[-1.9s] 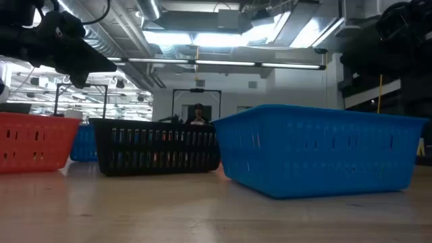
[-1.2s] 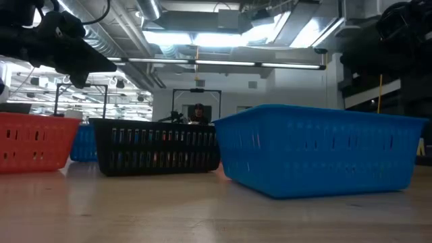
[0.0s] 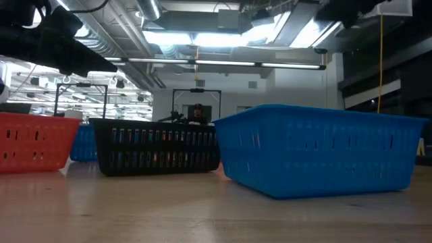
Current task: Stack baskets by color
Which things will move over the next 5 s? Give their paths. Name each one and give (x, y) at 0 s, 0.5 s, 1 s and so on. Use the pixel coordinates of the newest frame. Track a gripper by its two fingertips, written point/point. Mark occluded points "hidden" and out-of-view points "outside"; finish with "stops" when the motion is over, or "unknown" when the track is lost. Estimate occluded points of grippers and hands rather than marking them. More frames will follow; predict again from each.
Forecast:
black plastic basket: hidden hidden hidden hidden hidden (251, 72) (211, 71) (215, 113) (215, 113) (214, 113) hidden
robot's right gripper: (315, 18)/(313, 23) (306, 82)/(303, 84) (308, 126)/(305, 127) (310, 149)/(306, 149) (319, 136)/(318, 136) (235, 51)/(235, 51) (204, 65)/(204, 65) (215, 109)/(215, 109) (211, 107)/(211, 107) (213, 108)/(213, 108) (215, 110)/(215, 110)

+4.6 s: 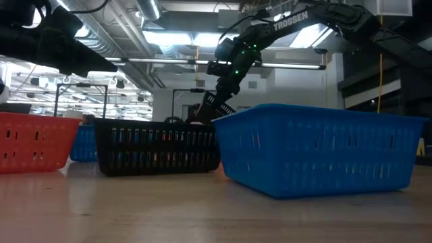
blue plastic basket: (317, 150) (317, 150) (317, 150) (317, 150) (317, 150) (317, 150) (317, 150) (316, 149) (327, 110) (292, 92) (282, 106)
robot's right gripper: (213, 108)/(213, 108) (217, 111)/(217, 111) (222, 108)/(221, 109) (245, 122)/(244, 126) (301, 108)/(296, 113) (303, 101)/(294, 108) (289, 104)/(281, 108) (291, 155)/(283, 155) (343, 101)/(343, 101) (302, 80)/(302, 80) (286, 109)/(286, 109)

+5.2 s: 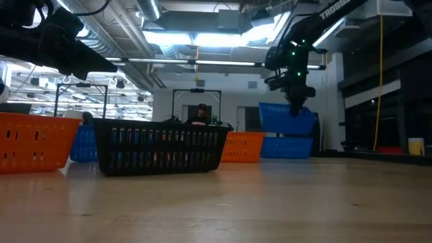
blue plastic basket: (288, 119) (285, 132) (285, 132) (286, 136) (288, 144) stops
robot's left gripper: (118, 68)/(118, 68) (118, 68)/(118, 68) (118, 68)/(118, 68) (118, 68)/(118, 68) (118, 68)/(118, 68) (119, 64)/(119, 64) (120, 81)/(120, 81) (174, 55)/(174, 55) (206, 78)/(206, 78) (218, 104)/(218, 103) (217, 116)/(218, 115)
robot's right gripper: (293, 117)/(293, 117) (295, 124)/(294, 123) (290, 119)/(289, 118) (284, 122)/(283, 121) (272, 119)/(272, 118) (249, 87)/(247, 92) (309, 101)/(306, 108) (365, 107)/(360, 115) (402, 84)/(396, 93) (424, 68)/(416, 77) (418, 59)/(410, 68)

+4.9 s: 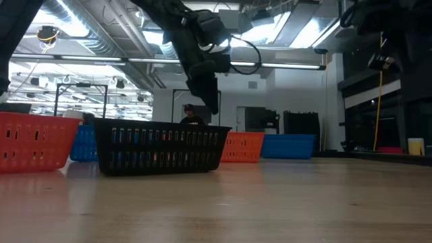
orange plastic basket: (231, 147) (231, 147) (233, 142) (228, 125) (191, 74) (162, 94) (154, 113) (154, 123) (154, 127) stops
robot's left gripper: (217, 113)/(218, 112) (217, 136)/(218, 136) (216, 143)/(217, 144) (222, 118)/(222, 118) (174, 70)/(174, 70) (152, 90)/(152, 90) (147, 109)/(147, 109) (148, 112)/(148, 112) (149, 106)/(150, 107) (159, 110)/(160, 112) (155, 121)/(156, 123)
robot's right gripper: (419, 60)/(411, 69) (418, 57)/(409, 67) (418, 57)/(410, 67) (417, 57)/(409, 67) (410, 58)/(402, 67) (404, 59)/(396, 67) stops

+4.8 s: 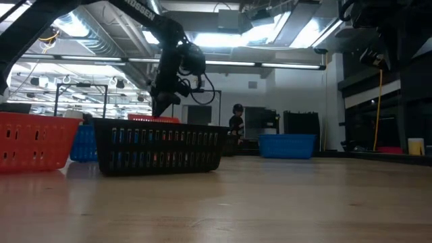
orange plastic basket: (154, 127) (155, 132) (156, 137) (157, 142) stops
blue plastic basket: (109, 143) (109, 143) (109, 143) (109, 143) (109, 143) (109, 143) (157, 145) (225, 146) (239, 146) (242, 147) (245, 147)
black plastic basket: (161, 147) (161, 147) (161, 147) (161, 147) (161, 147) (161, 147) (161, 147) (161, 147) (161, 147) (168, 147) (176, 147)
robot's left gripper: (156, 116)/(157, 118) (155, 117)/(156, 119) (160, 108)/(161, 109) (157, 123)/(158, 124) (154, 92)/(155, 91) (135, 95)/(136, 95) (143, 140)/(144, 140) (197, 93)/(198, 92) (159, 122)/(159, 119) (182, 160)/(183, 161) (218, 125)/(220, 125)

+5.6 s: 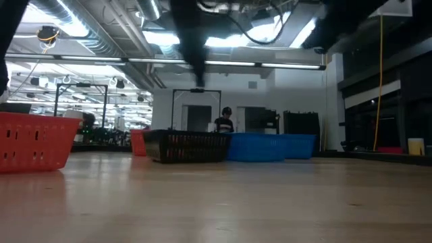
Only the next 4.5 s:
blue plastic basket: (250, 147) (250, 147) (250, 147) (265, 146) (286, 109) (286, 116) (288, 122) (288, 125) (287, 125) (287, 138)
robot's left gripper: (202, 88)/(202, 88) (159, 50)/(159, 50) (141, 71)/(141, 72) (145, 71)/(145, 72) (147, 71)/(148, 71) stops
robot's right gripper: (306, 44)/(303, 49) (280, 111)/(276, 111) (274, 135)/(269, 133) (286, 155)/(285, 154) (299, 115)/(299, 115) (292, 120)/(292, 120) (297, 126)/(297, 125) (296, 126)/(295, 124) (294, 125)/(293, 123) (297, 131)/(296, 128)

